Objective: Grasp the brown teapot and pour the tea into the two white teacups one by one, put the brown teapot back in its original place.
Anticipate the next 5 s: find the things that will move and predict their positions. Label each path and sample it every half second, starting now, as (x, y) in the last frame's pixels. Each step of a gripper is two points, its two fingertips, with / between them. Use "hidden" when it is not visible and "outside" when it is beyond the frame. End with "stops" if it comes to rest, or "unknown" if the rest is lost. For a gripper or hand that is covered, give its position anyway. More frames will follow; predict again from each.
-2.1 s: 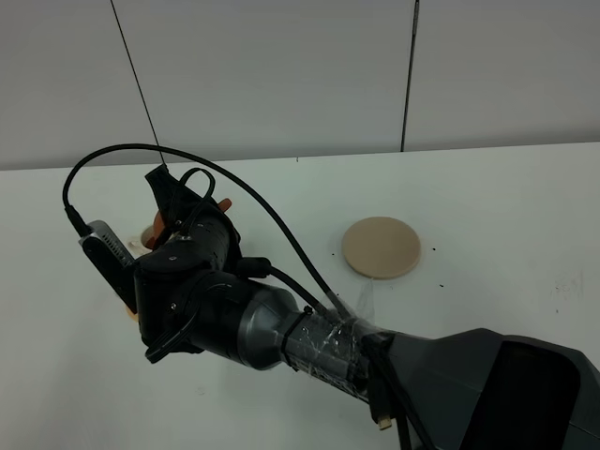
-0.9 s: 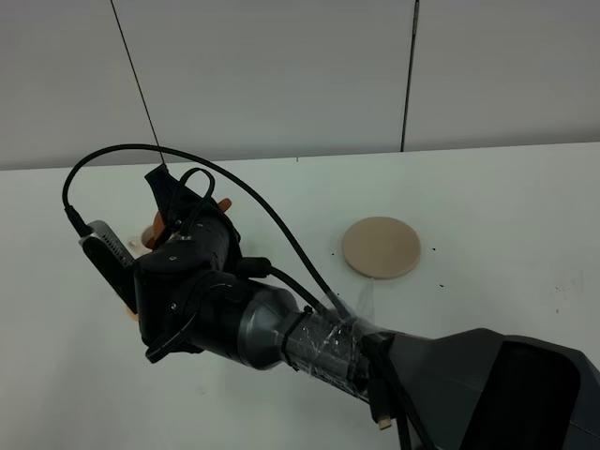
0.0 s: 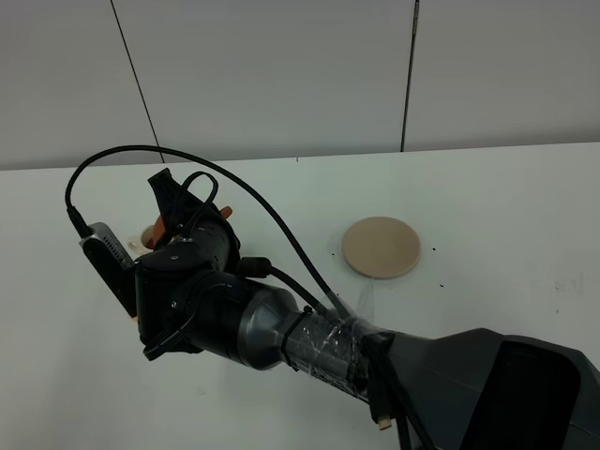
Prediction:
brown teapot: (189, 228) (192, 231) (194, 219) (172, 225) (166, 237) (189, 243) (223, 232) (297, 163) (346, 190) (358, 204) (364, 212)
black robot gripper: (203, 231)/(213, 214) (208, 233)/(217, 216) (217, 231)/(227, 212) (215, 271)/(226, 250) (209, 278)/(222, 259) (223, 280)/(239, 260) (245, 266)/(266, 247) (304, 195)/(331, 180) (349, 207)/(378, 200) (362, 225)/(390, 218) (371, 241)/(397, 230)

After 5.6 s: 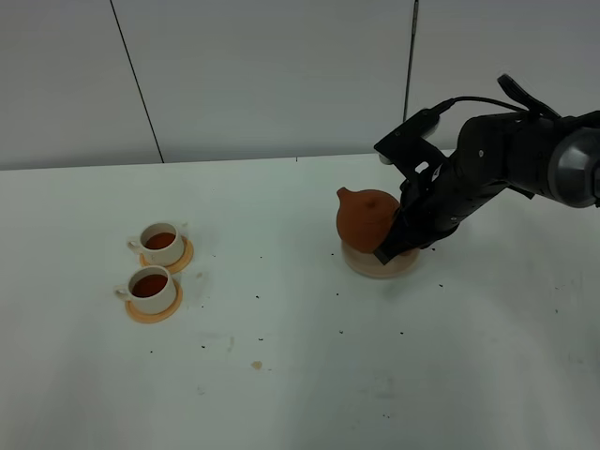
brown teapot: (371, 221) (376, 226) (380, 236) stops
black robot gripper: (381, 260)/(405, 246) (386, 262)/(410, 249) (389, 270)/(412, 257) (389, 270)/(413, 257) (387, 266)/(416, 254) (385, 250)/(417, 245) (384, 234)/(419, 235) (419, 176)/(444, 167) (489, 132)/(494, 99) outside outside

